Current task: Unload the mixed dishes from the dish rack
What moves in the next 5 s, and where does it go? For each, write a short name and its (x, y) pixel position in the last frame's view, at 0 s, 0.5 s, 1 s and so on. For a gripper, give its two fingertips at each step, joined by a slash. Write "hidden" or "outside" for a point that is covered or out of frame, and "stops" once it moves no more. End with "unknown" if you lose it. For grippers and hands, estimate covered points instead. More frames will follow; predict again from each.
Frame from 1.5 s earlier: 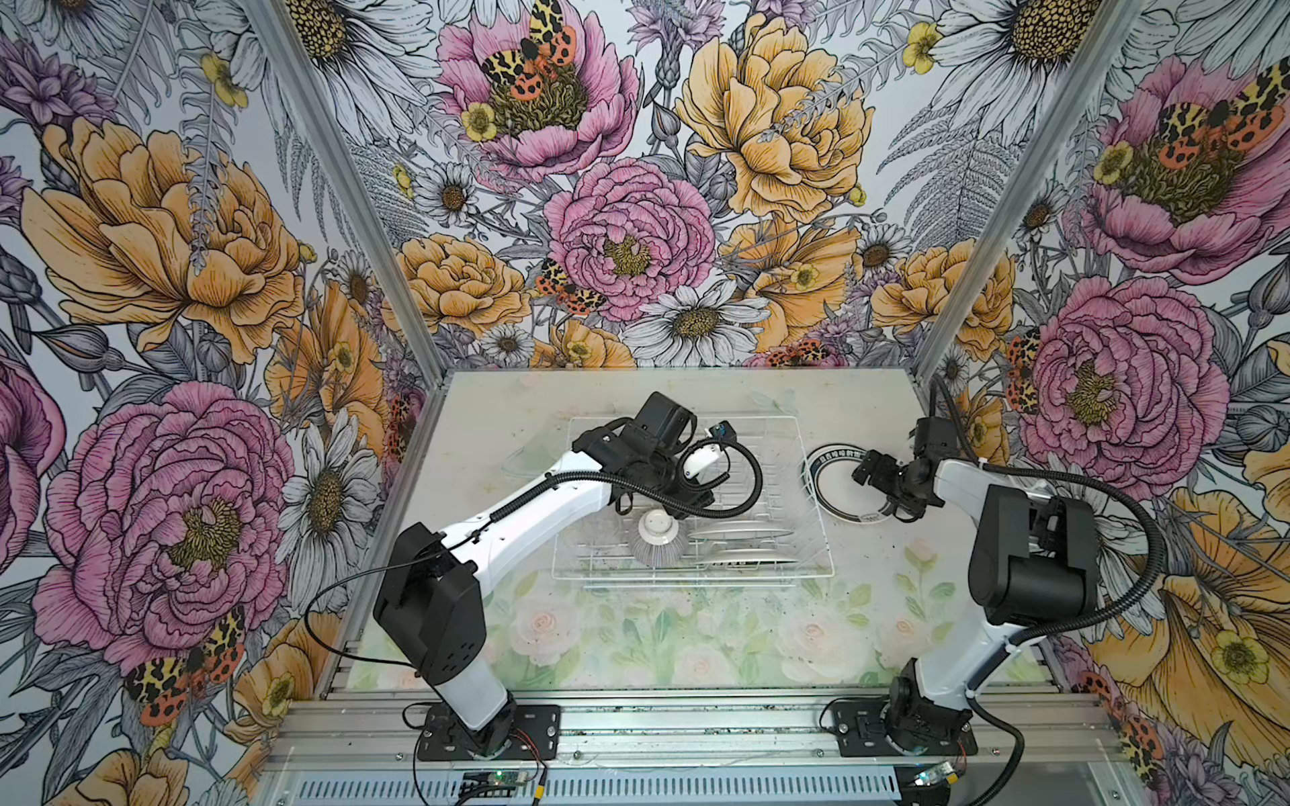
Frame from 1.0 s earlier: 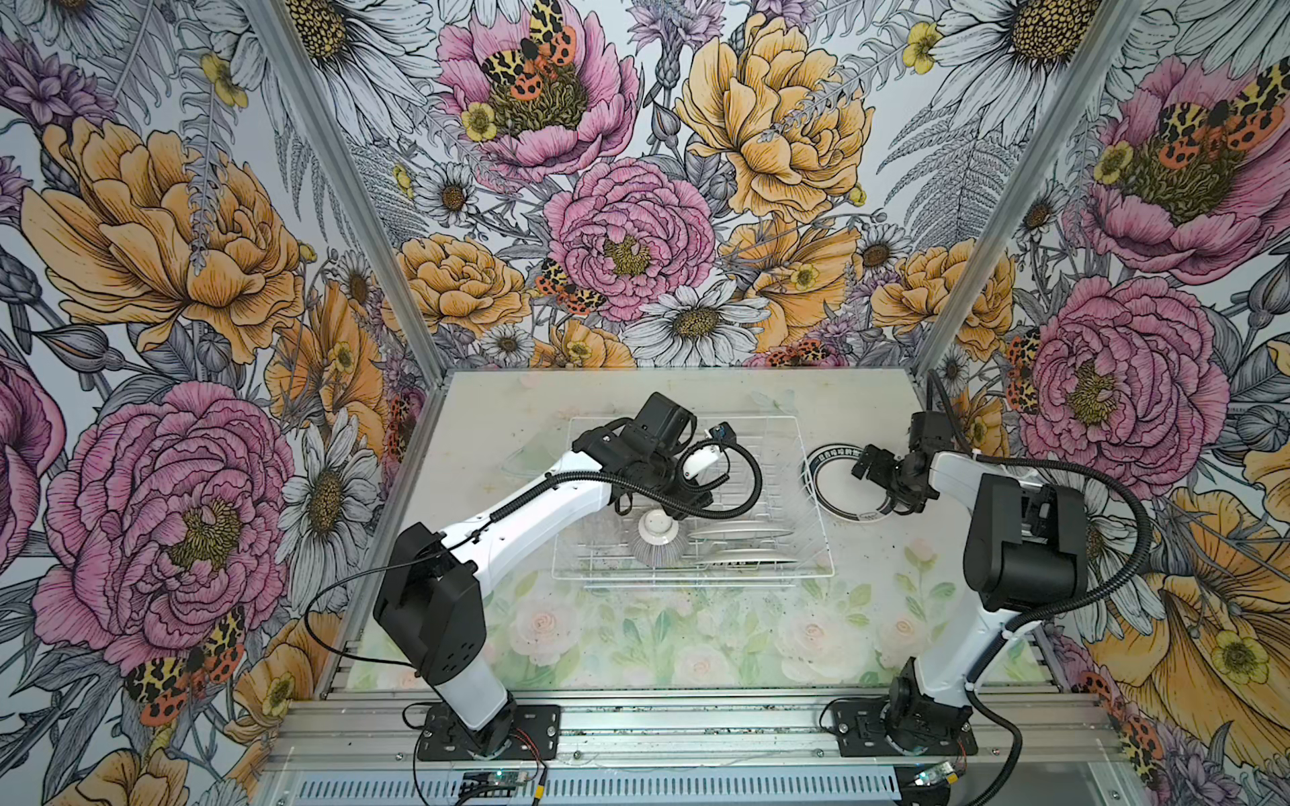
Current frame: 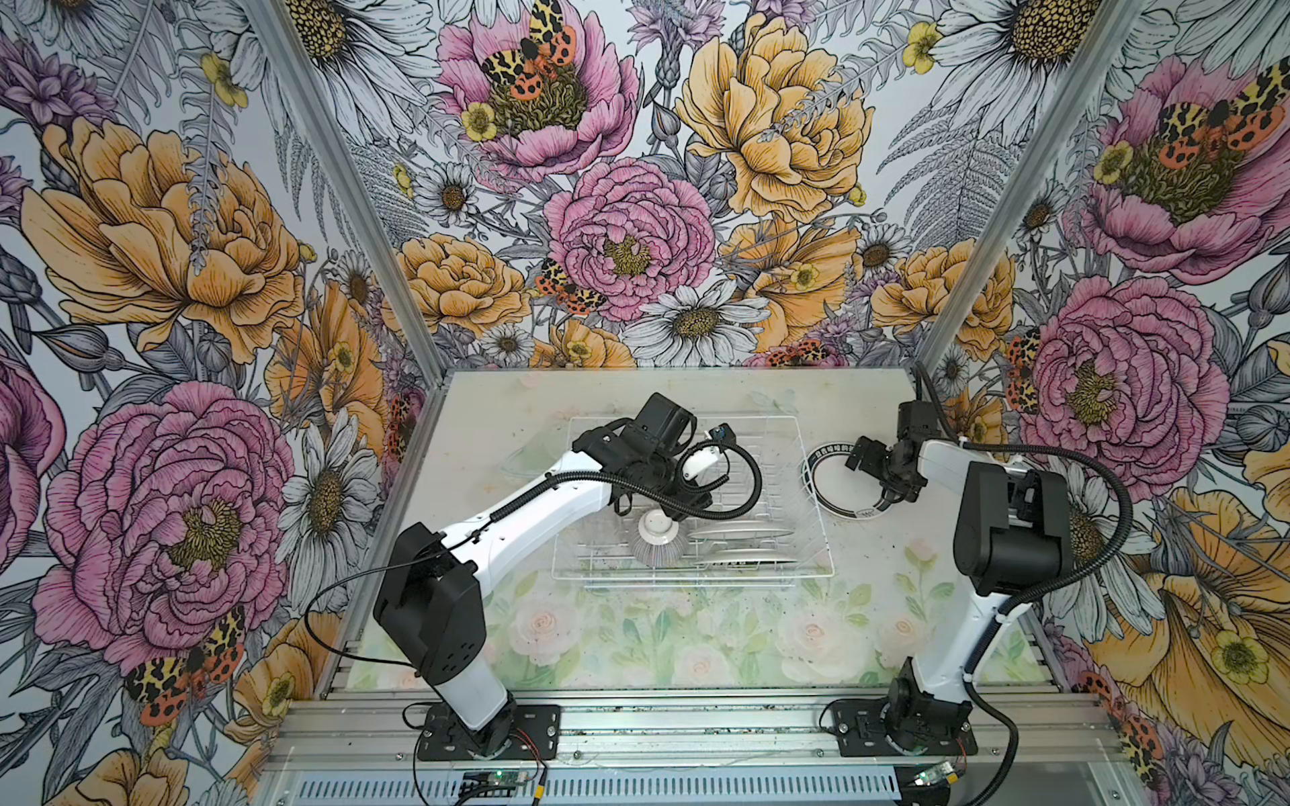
white plate with black characters: (738, 536) (738, 536) (738, 536) (738, 536) (738, 536) (738, 535) (738, 533) (738, 525) (742, 490) (726, 437) (736, 403)
robot's left gripper: (691, 475)/(709, 505) (707, 490)/(722, 523) (732, 500)/(742, 531) (739, 514)/(747, 544) (738, 506)/(744, 529) (737, 497)/(740, 508) (731, 501)/(733, 507) (733, 504)/(734, 508) (727, 478)/(729, 482) (699, 429)/(701, 432) (704, 400)/(706, 402)
robot's right gripper: (849, 462)/(890, 485) (863, 462)/(904, 487) (875, 449)/(918, 475) (878, 438)/(922, 464) (879, 440)/(923, 466) (878, 441)/(922, 467) (878, 444)/(921, 469) (877, 444)/(920, 470) (877, 441)/(920, 466) (865, 438)/(903, 458) (812, 446)/(827, 449)

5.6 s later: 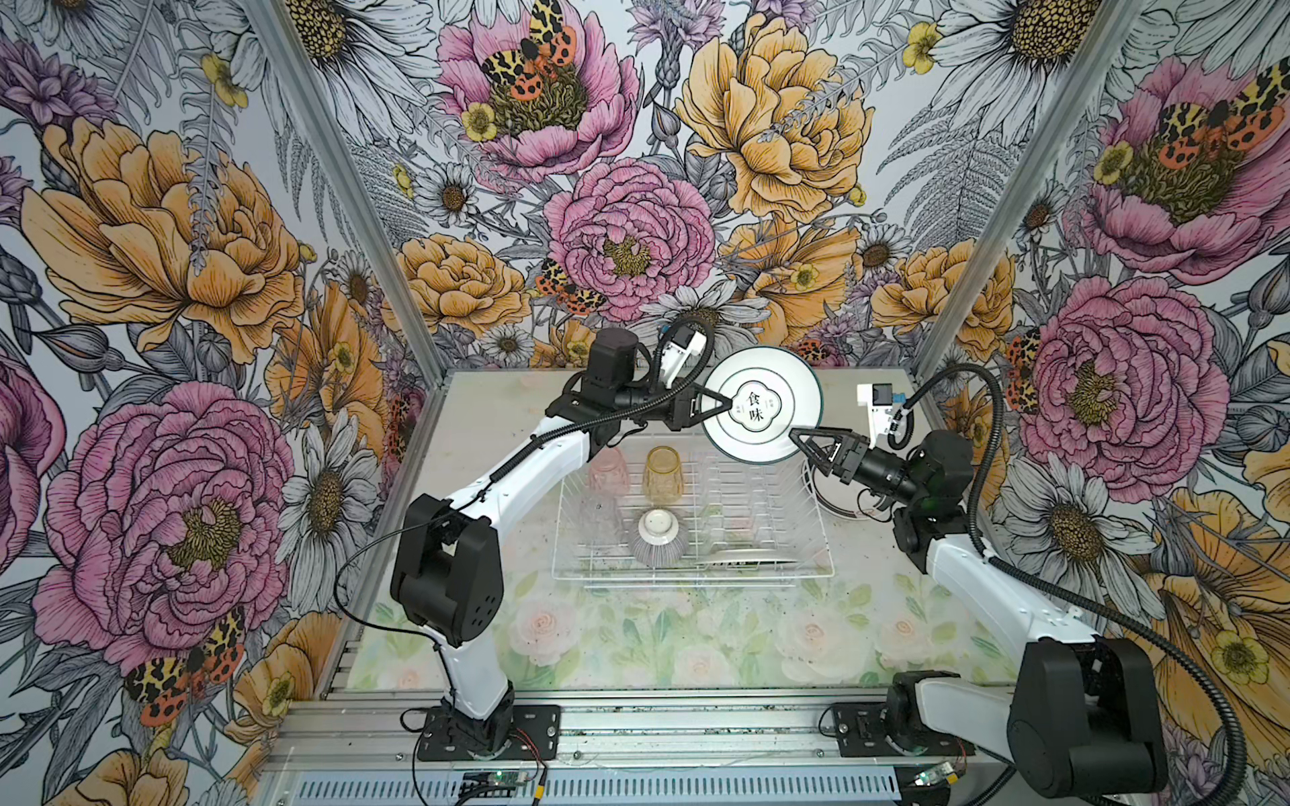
white plate with black characters: (762, 405) (776, 415) (776, 413) (836, 403) (887, 439) (877, 465) (873, 476) (867, 479) stops
robot's left gripper: (730, 404)/(732, 405) (745, 414)/(746, 415) (745, 408)/(752, 413) (714, 415)/(732, 429) (699, 438)/(722, 468) (717, 475)/(733, 512) (714, 476)/(729, 512) stops
robot's right gripper: (791, 431)/(798, 429) (791, 414)/(793, 414) (791, 408)/(792, 408) (851, 403)/(853, 404) (900, 441)/(902, 444) (891, 467)/(893, 470) (885, 476)/(888, 479) (880, 478)/(890, 488) (879, 481)/(898, 498) (877, 489)/(901, 511) (867, 477)/(906, 505)

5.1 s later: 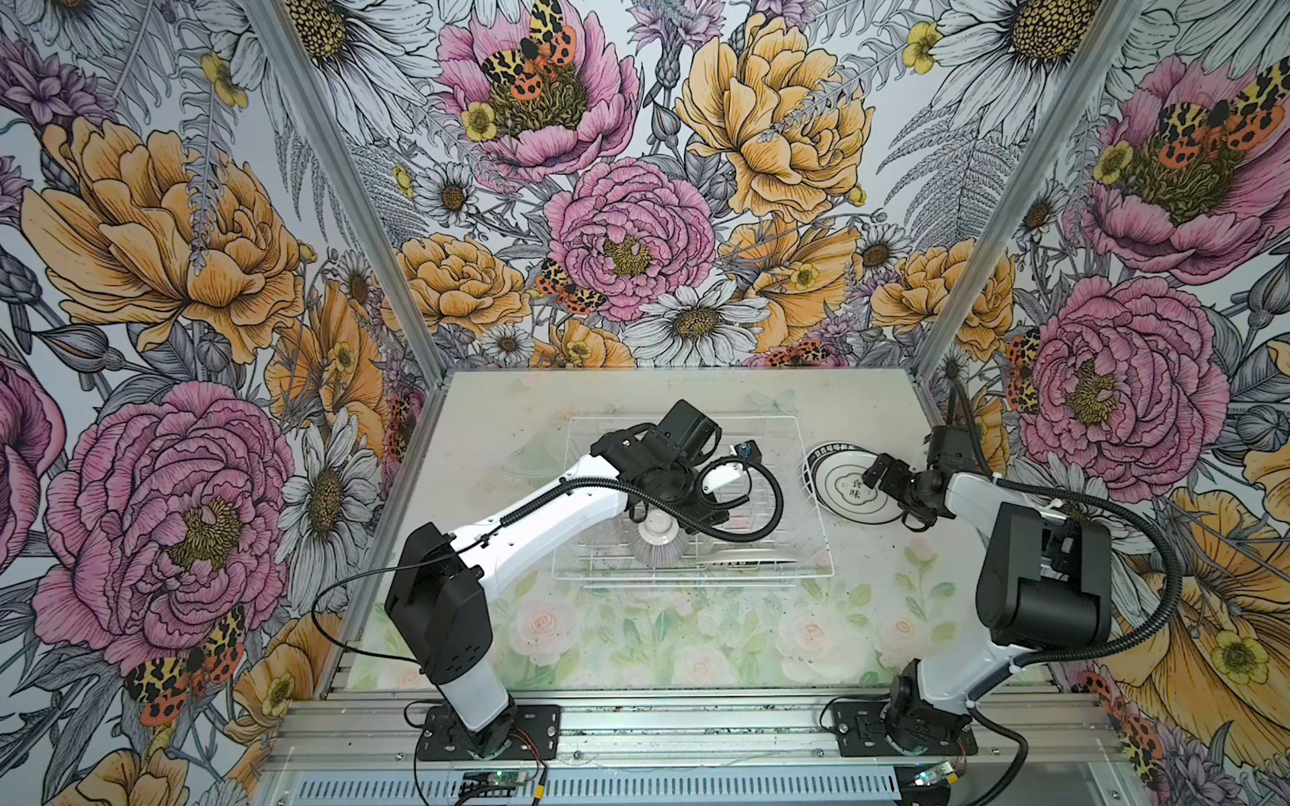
robot's left gripper: (709, 484)/(725, 520) (707, 483)/(723, 519) (707, 484)/(722, 519) (705, 486)/(720, 522) (702, 486)/(717, 522) (705, 489)/(720, 525) (748, 530)/(753, 572) (757, 544)/(760, 575) (749, 535)/(752, 550) (742, 524)/(743, 532) (735, 519)/(736, 523)
robot's right gripper: (864, 476)/(904, 503) (855, 473)/(895, 498) (850, 471)/(891, 496) (848, 469)/(889, 492) (846, 466)/(889, 488) (859, 463)/(902, 486) (868, 452)/(914, 475) (840, 441)/(885, 460) (824, 447)/(870, 463) stops

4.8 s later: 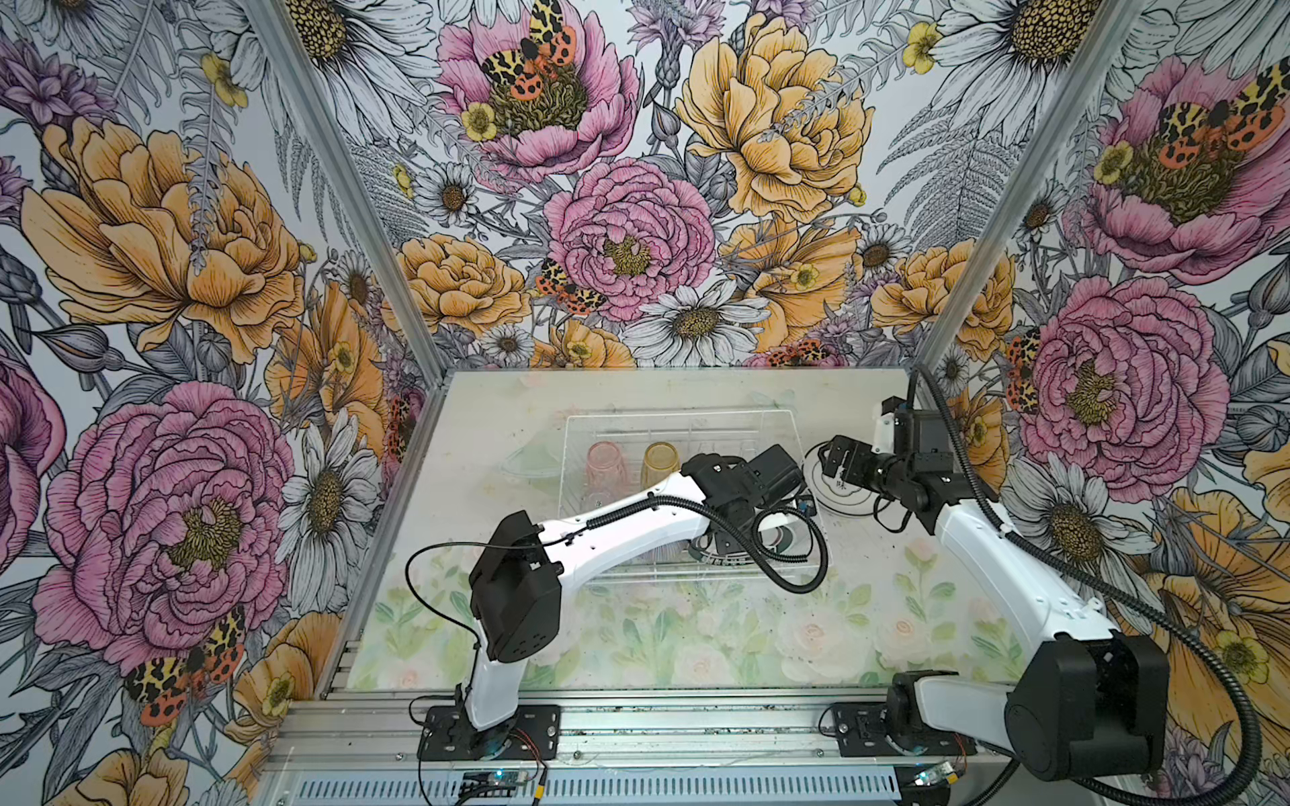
green and red rimmed plate with sticker: (740, 556) (741, 543) (743, 511) (740, 485) (740, 440) (751, 416) (782, 420) (817, 417) (853, 414) (866, 433) (864, 461)
robot's left gripper: (737, 520)/(737, 525) (734, 518)/(734, 521) (731, 491)/(732, 495) (715, 465)/(717, 468) (687, 416)/(689, 418) (715, 411)/(717, 412) (737, 415)/(738, 415) (727, 418)/(740, 426) (654, 429)/(678, 441) (633, 428)/(660, 442) (632, 429)/(659, 443)
robot's right gripper: (819, 452)/(865, 467) (818, 452)/(863, 467) (816, 453)/(862, 467) (815, 455)/(858, 467) (791, 457)/(816, 459) (780, 443)/(789, 443) (785, 428)/(785, 428) (789, 424)/(790, 425) (861, 415)/(863, 417) (878, 450)/(880, 452) (874, 472)/(876, 475)

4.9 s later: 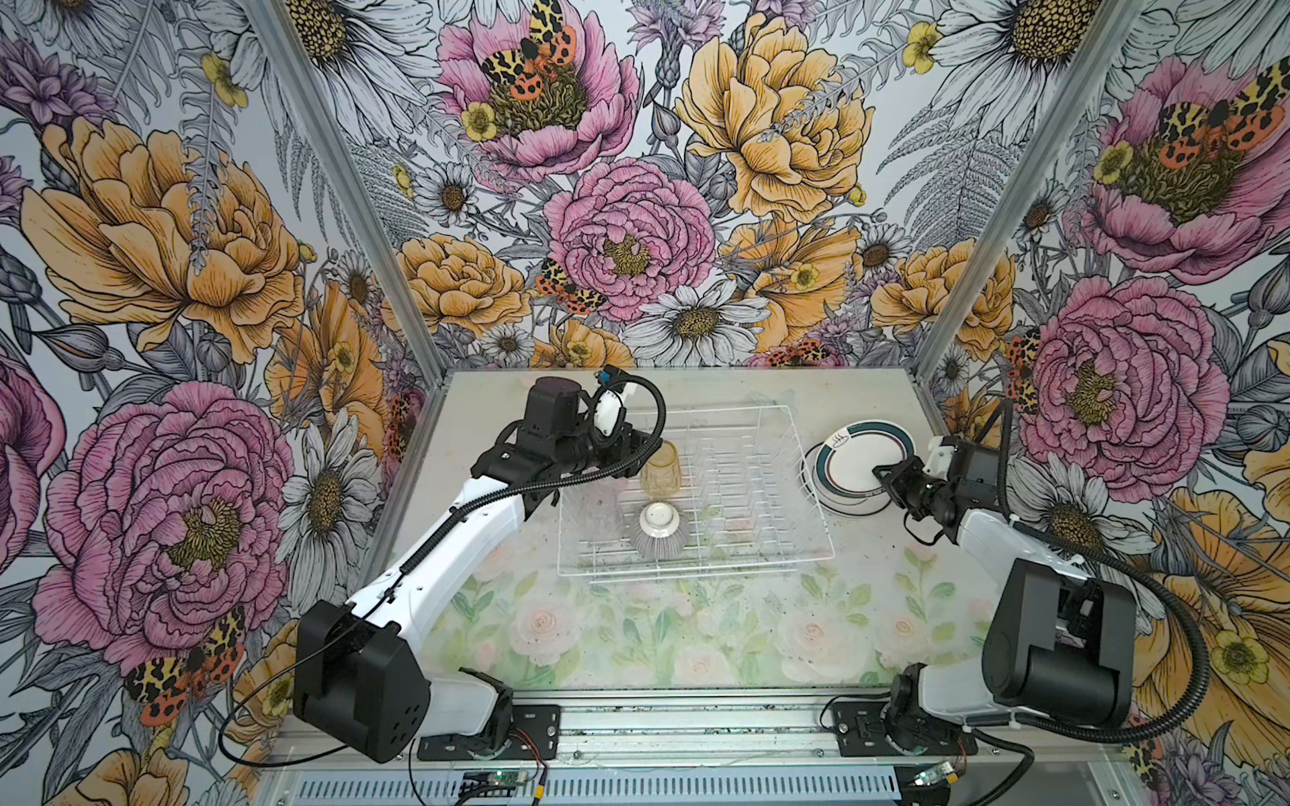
robot's left gripper: (632, 429)/(660, 443) (632, 430)/(659, 444) (631, 430)/(658, 444) (630, 433)/(657, 446) (630, 434)/(657, 448) (628, 435)/(655, 448) (627, 435)/(654, 449) (625, 440)/(652, 453) (638, 455)/(667, 471) (647, 439)/(678, 455) (648, 452)/(679, 468)
robot's right gripper: (875, 470)/(877, 473) (870, 480)/(871, 483) (868, 480)/(872, 486) (868, 489)/(883, 506) (874, 489)/(898, 508) (859, 480)/(901, 505) (850, 472)/(894, 495) (850, 471)/(895, 493) (864, 440)/(911, 462) (835, 439)/(880, 456) (833, 441)/(878, 458)

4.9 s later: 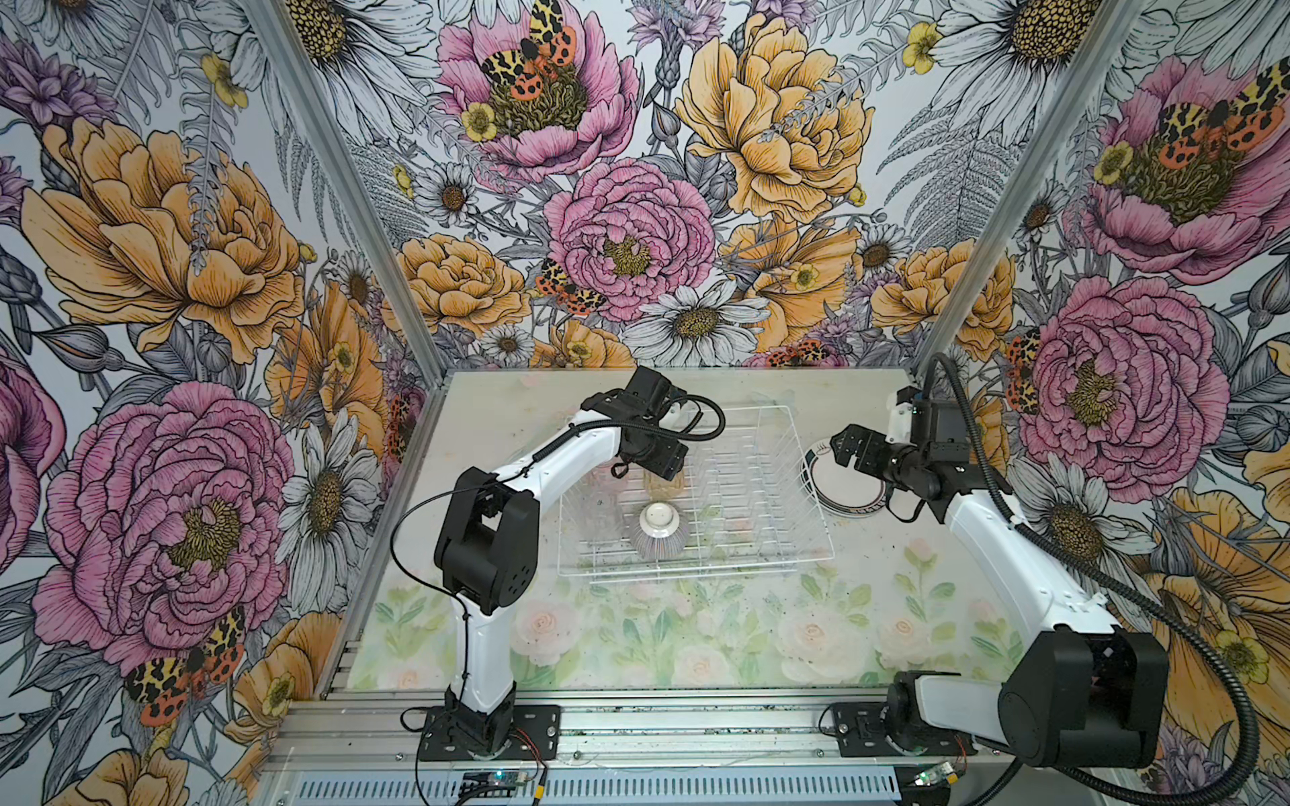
yellow translucent cup: (661, 469) (661, 469) (661, 469) (663, 466) (671, 448) (687, 435) (709, 429) (716, 422) (719, 419) (725, 415) (734, 409)
robot's left gripper: (649, 452)/(680, 467) (647, 456)/(680, 473) (649, 461)/(681, 478) (648, 460)/(678, 475) (647, 445)/(677, 458) (670, 428)/(695, 439) (696, 423)/(713, 431) (702, 419)/(714, 424) (709, 414)/(718, 419) (711, 416)/(719, 421) (700, 419)/(711, 428)
robot's right gripper: (833, 441)/(878, 457) (831, 444)/(876, 461) (830, 446)/(875, 462) (825, 447)/(869, 463) (815, 450)/(828, 455) (773, 447)/(778, 450) (749, 436)/(748, 438) (741, 433)/(737, 435) (731, 426)/(727, 428) stops

